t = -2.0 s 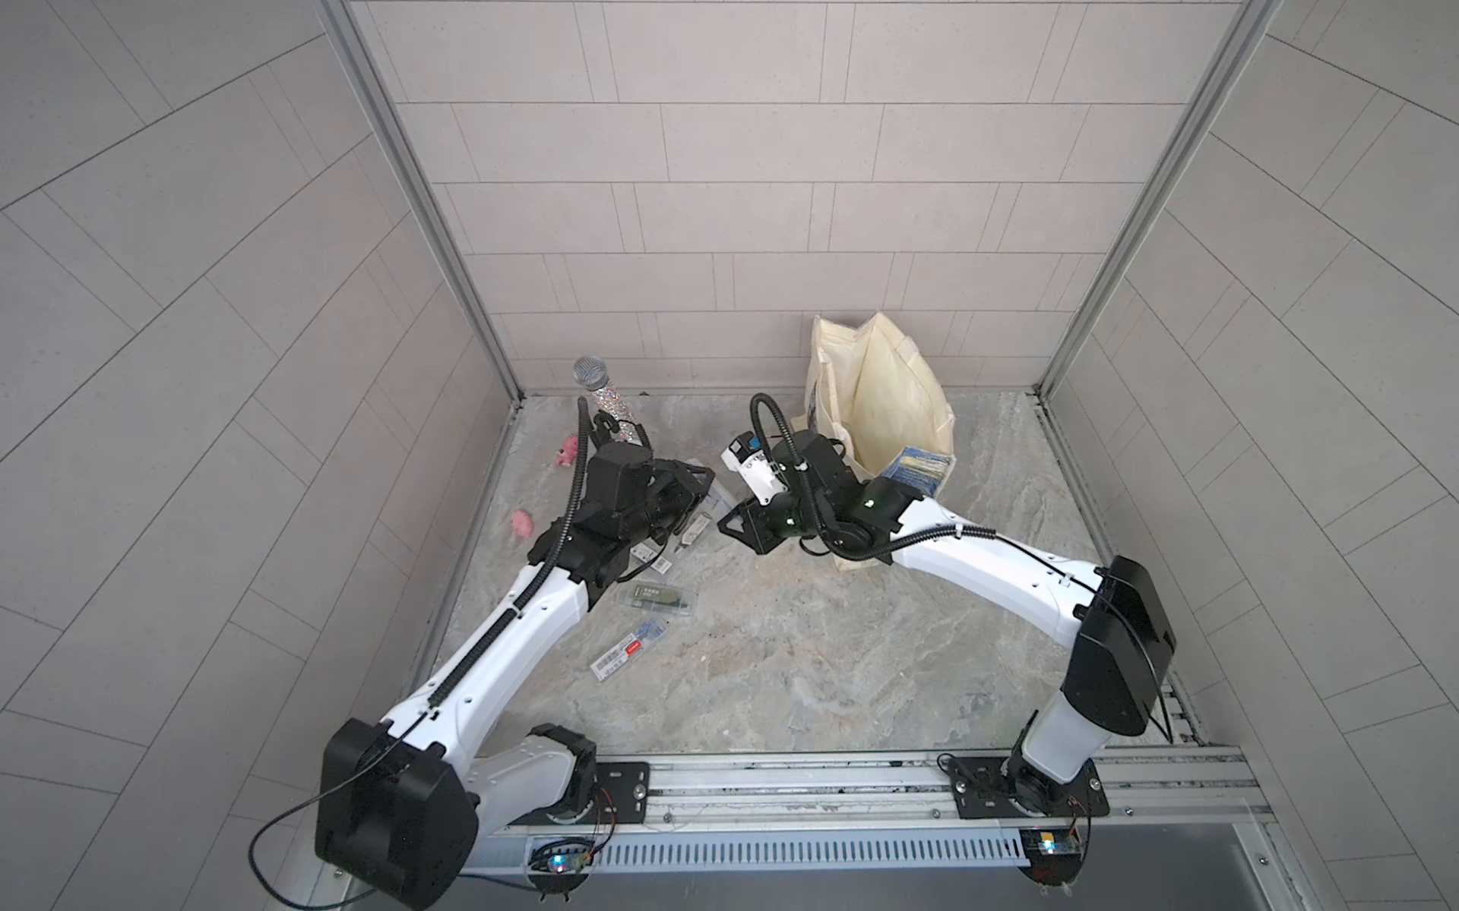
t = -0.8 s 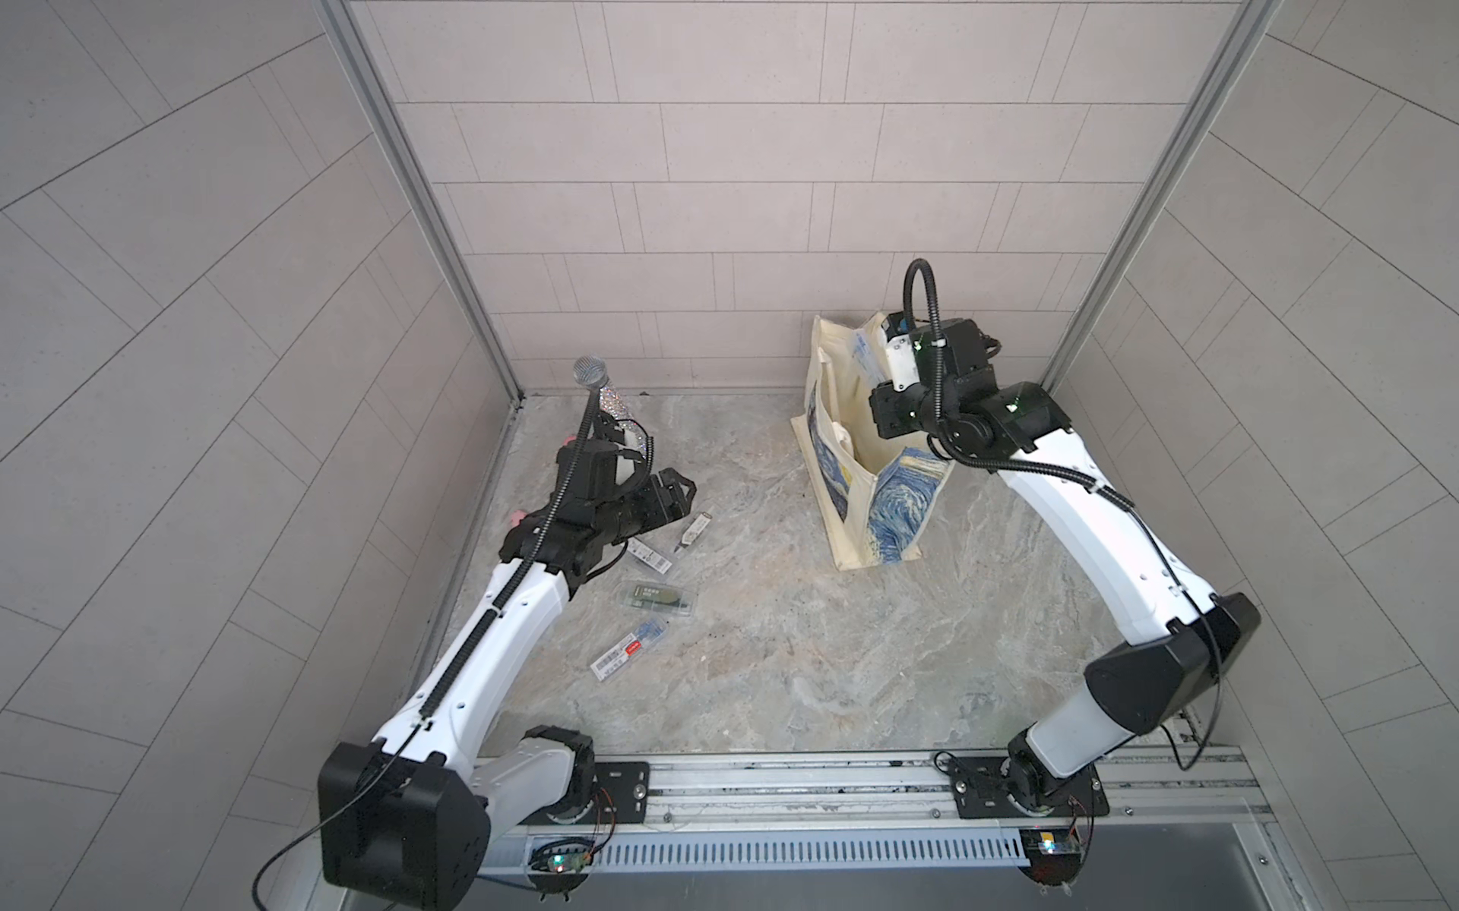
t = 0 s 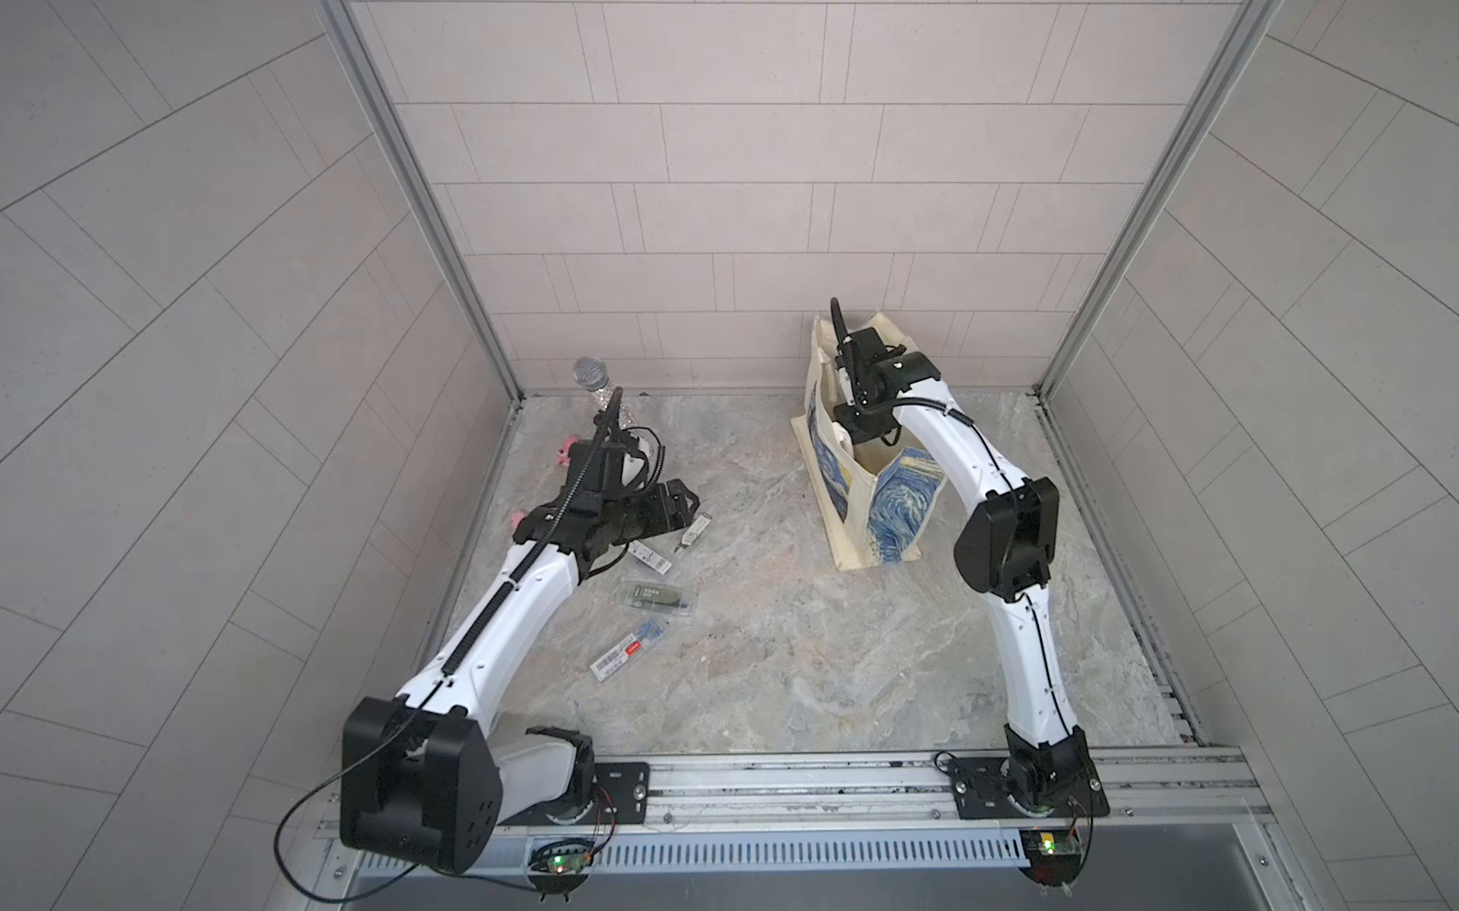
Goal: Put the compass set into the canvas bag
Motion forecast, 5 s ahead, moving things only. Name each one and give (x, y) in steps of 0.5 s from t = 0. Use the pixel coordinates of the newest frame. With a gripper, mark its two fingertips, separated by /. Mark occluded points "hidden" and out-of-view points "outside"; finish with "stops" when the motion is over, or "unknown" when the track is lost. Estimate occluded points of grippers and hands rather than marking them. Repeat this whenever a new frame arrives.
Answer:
left gripper: (693, 490)/(691, 512) (692, 490)/(690, 513) (684, 493)/(684, 515) (669, 499)/(667, 522) (647, 519)/(635, 540) (647, 539)/(621, 558) (651, 536)/(624, 559) (647, 542)/(623, 565) (645, 548)/(626, 565) (648, 549)/(634, 563) (659, 531)/(645, 546)
right gripper: (837, 421)/(850, 415) (850, 437)/(868, 427) (868, 397)/(884, 383) (864, 405)/(878, 390) (812, 490)/(830, 478) (770, 531)/(790, 515) (761, 545)/(782, 529) (760, 546)/(780, 530) stops

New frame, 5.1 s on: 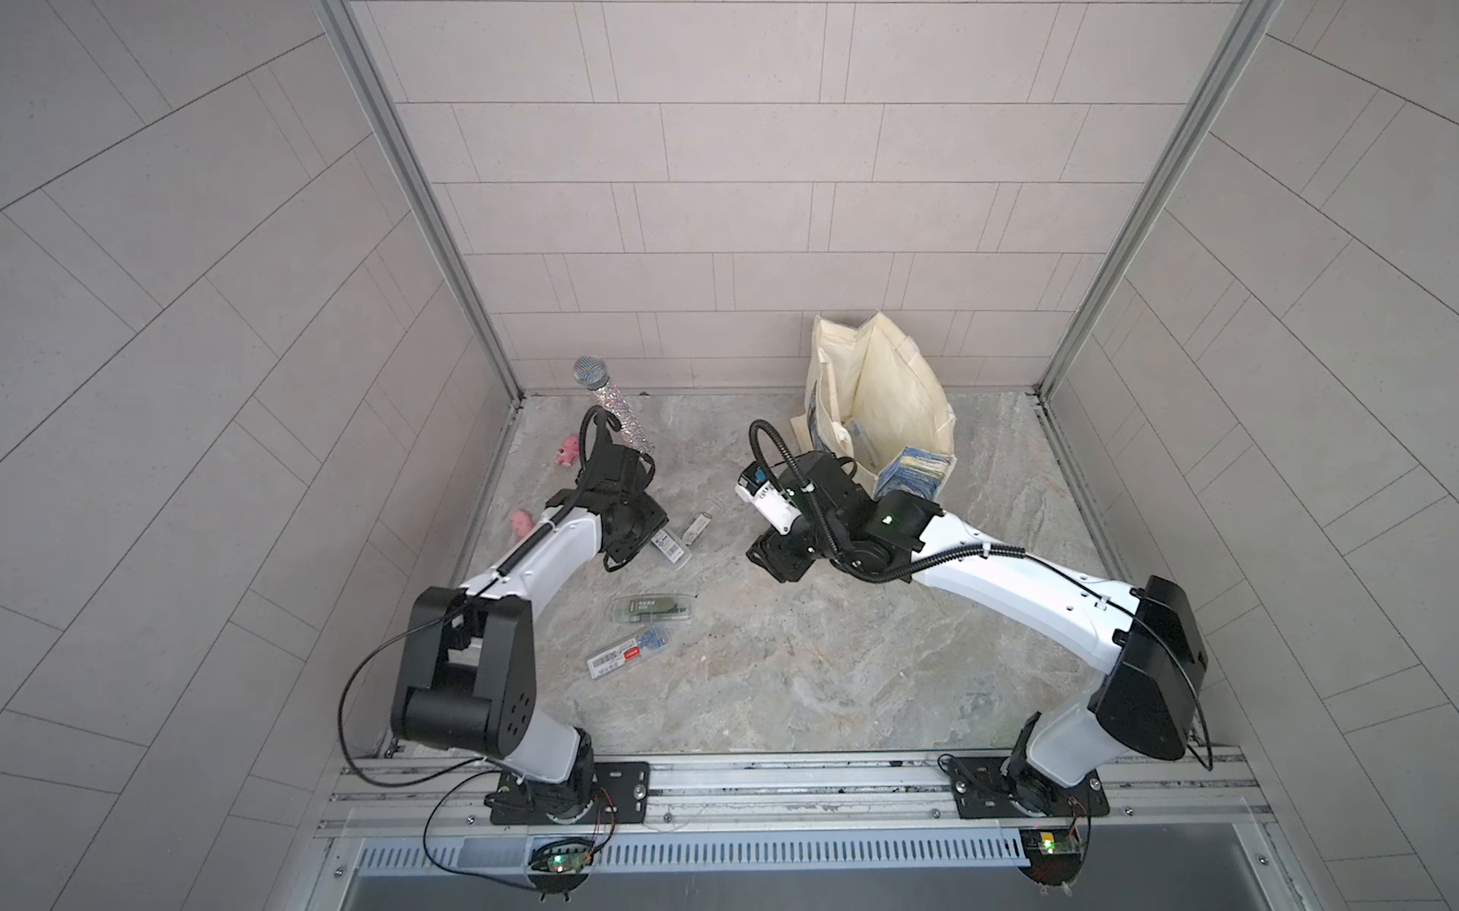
slim clear case with silver compass: (663, 540) (691, 508) (698, 500) (704, 492) (706, 492) (720, 482) (790, 432) (854, 380) hidden hidden hidden
left gripper: (663, 522)/(650, 537) (693, 487)/(679, 503) (700, 479)/(686, 495) (707, 471)/(693, 487) (711, 471)/(690, 493) (689, 470)/(667, 496) (670, 486)/(660, 513) (675, 503)/(671, 532) (681, 511)/(676, 540) (682, 517)/(678, 545) (683, 523)/(681, 548)
right gripper: (745, 553)/(768, 535) (709, 540)/(729, 519) (707, 533)/(727, 511) (704, 526)/(725, 503) (713, 522)/(728, 506) (732, 517)/(746, 502) (799, 472)/(814, 459) (853, 413)/(868, 403) (850, 408)/(864, 399) (845, 431)/(859, 422) (845, 438)/(865, 427)

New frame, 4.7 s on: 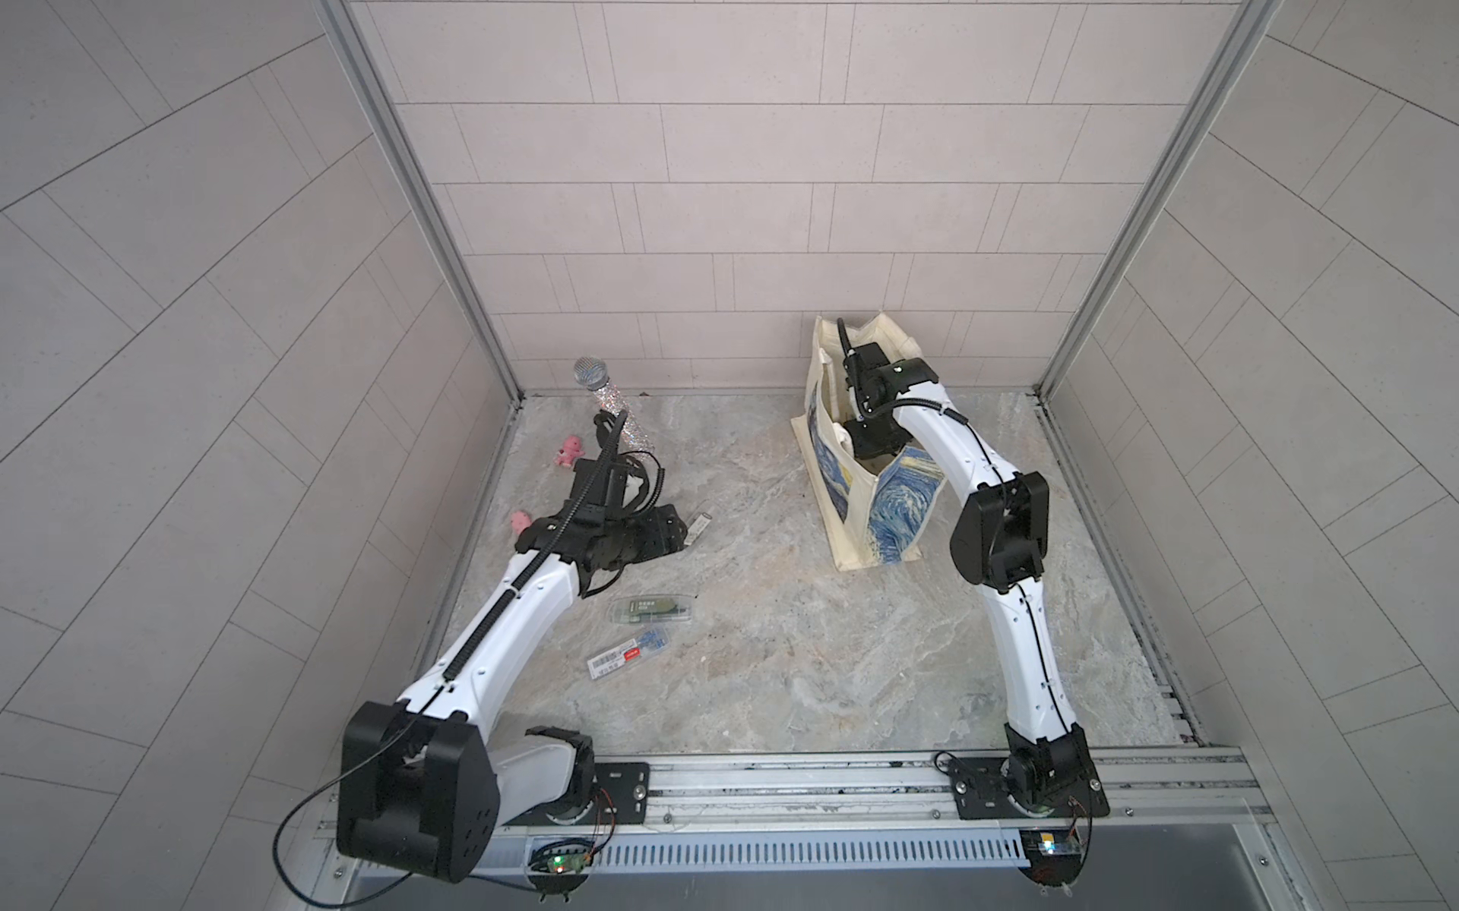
clear compass case with white label: (693, 531) (693, 531) (693, 531) hidden hidden hidden hidden (723, 460) (722, 459) (721, 458) (747, 438)
left gripper: (682, 519)/(679, 547) (685, 523)/(683, 548) (690, 520)/(691, 544) (687, 525)/(702, 542) (687, 527)/(704, 539) (690, 526)/(704, 535) (692, 513)/(708, 520) (707, 495)/(725, 500) (712, 488)/(732, 493) (710, 489)/(734, 494) (708, 502)/(737, 507)
right gripper: (848, 440)/(862, 430) (854, 425)/(875, 413) (896, 383)/(912, 370) (898, 407)/(912, 420) (896, 409)/(910, 428) (876, 412)/(891, 432) (812, 433)/(828, 452) (745, 455)/(761, 471) (716, 467)/(732, 477) (713, 472)/(729, 475) (735, 457)/(751, 455)

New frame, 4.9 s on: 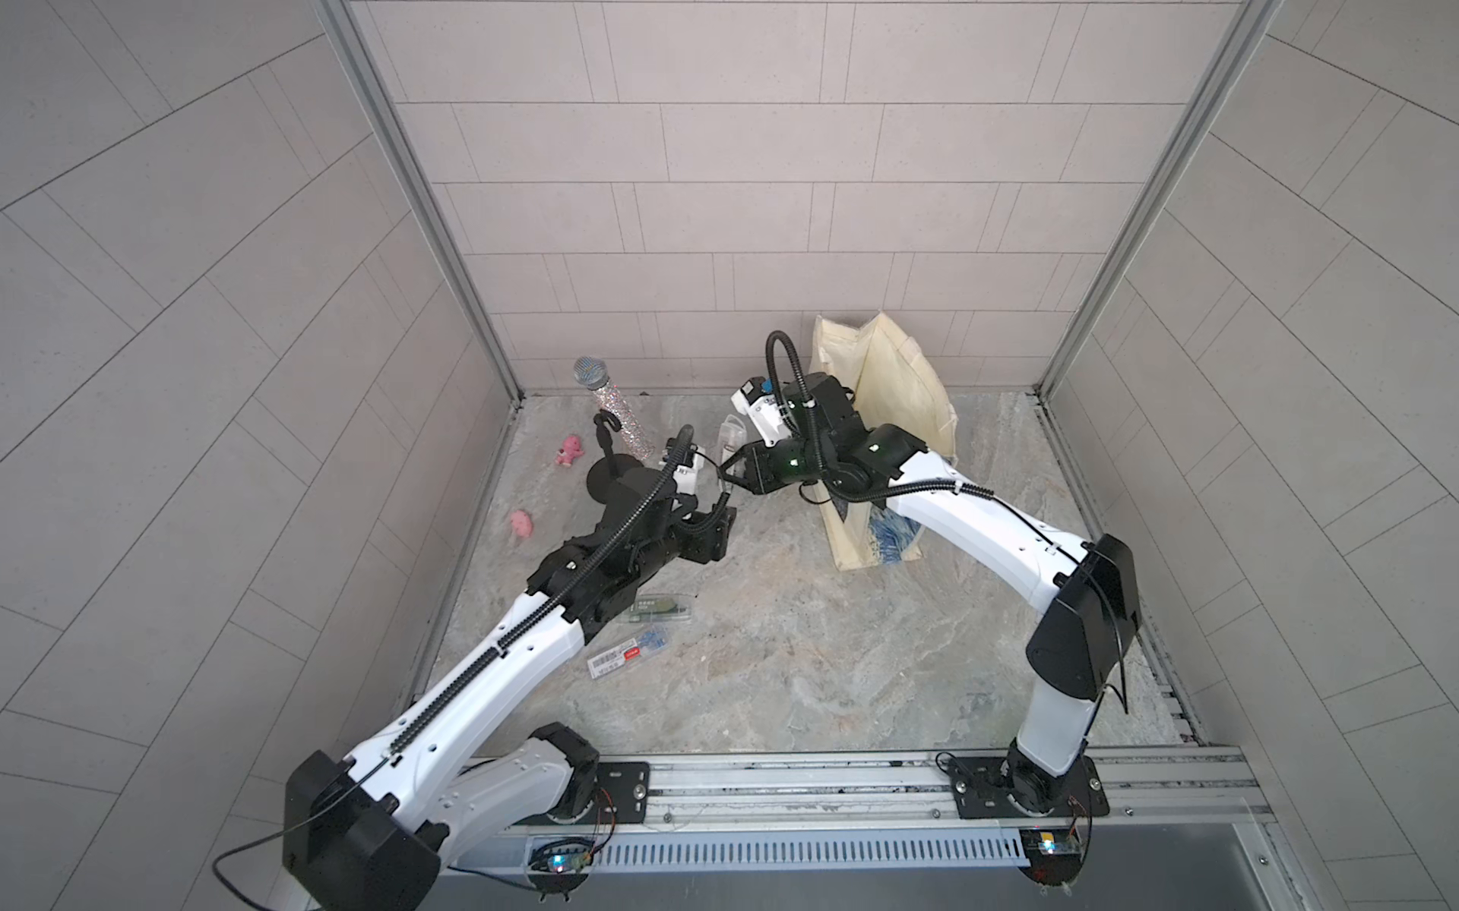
clear compass case with white label: (729, 449) (816, 397) (869, 373) hidden hidden hidden hidden hidden hidden hidden hidden
left gripper: (702, 499)/(732, 503) (732, 513)/(756, 522) (749, 522)/(770, 533) (747, 523)/(767, 532) (745, 522)/(766, 531) (744, 520)/(765, 529) (742, 519)/(763, 528) (740, 519)/(761, 528) (739, 520)/(759, 529) (723, 528)/(738, 541) (682, 568)/(671, 596)
right gripper: (718, 469)/(734, 467) (802, 409)/(820, 410) (857, 381)/(874, 382) (858, 397)/(872, 397) (849, 417)/(862, 417) (848, 435)/(865, 435) (850, 430)/(867, 434) (849, 411)/(864, 422) (855, 388)/(867, 404) (874, 408)/(889, 424) (869, 446)/(887, 465)

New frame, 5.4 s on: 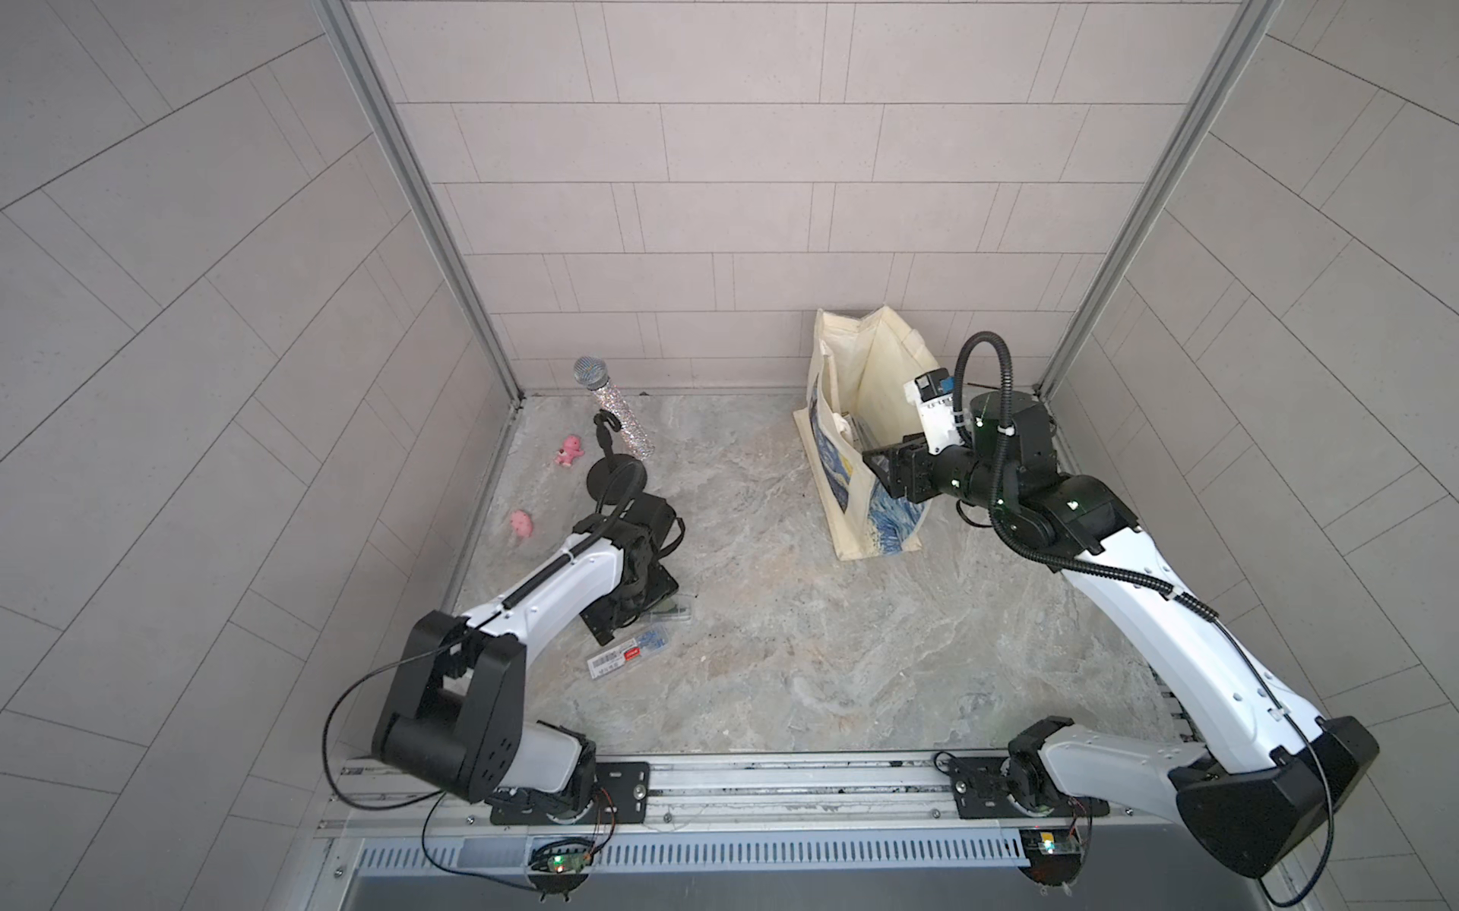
clear compass case with green insert: (659, 606) (654, 604) (651, 602) (662, 587) (687, 533) (703, 490) (708, 483) (723, 475) (799, 418) hidden hidden
left gripper: (663, 592)/(629, 619) (661, 592)/(636, 622) (653, 591)/(636, 614) (661, 574)/(647, 593) (682, 516)/(670, 535) (698, 474)/(687, 492) (707, 468)/(691, 491) (702, 464)/(678, 496) (687, 465)/(666, 494) (699, 486)/(686, 512) (708, 498)/(698, 524)
right gripper: (862, 455)/(880, 474) (862, 455)/(880, 474) (859, 457)/(877, 475) (841, 461)/(860, 481) (783, 489)/(802, 496) (727, 510)/(746, 499) (711, 509)/(728, 491) (729, 502)/(745, 484) (805, 450)/(821, 435) (857, 399)/(872, 390) (850, 409)/(864, 402)

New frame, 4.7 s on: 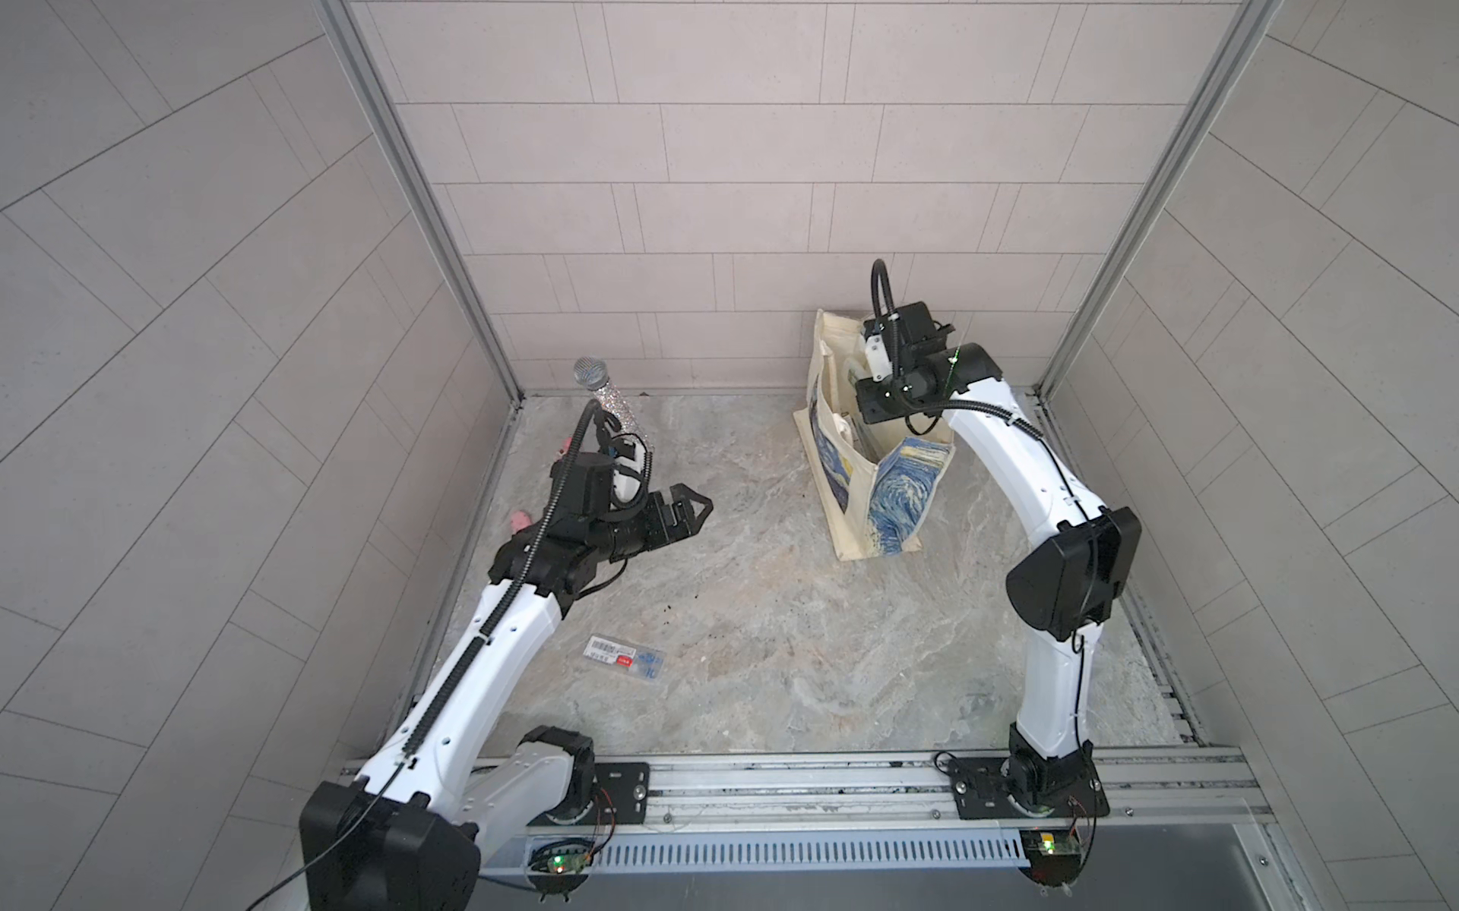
clear compass case with red and blue label: (622, 656) (622, 656) (622, 656) (622, 656) (622, 656) (622, 656) (622, 657) (621, 660) (629, 638) (662, 548) (686, 506)
left gripper: (707, 496)/(698, 524) (709, 499)/(698, 524) (709, 501)/(698, 526) (700, 512)/(693, 537) (661, 531)/(661, 558) (633, 630)/(590, 676) (626, 640)/(596, 681) (620, 646)/(603, 676) (627, 626)/(616, 649) (663, 535)/(651, 558) (686, 492)/(675, 512)
right gripper: (857, 394)/(871, 387) (846, 419)/(859, 412) (852, 438)/(870, 431) (848, 403)/(862, 414) (889, 415)/(905, 433) (867, 421)/(883, 440) (864, 422)/(879, 440) (857, 425)/(873, 444) (826, 441)/(845, 456) (773, 484)/(793, 483) (732, 512)/(752, 501)

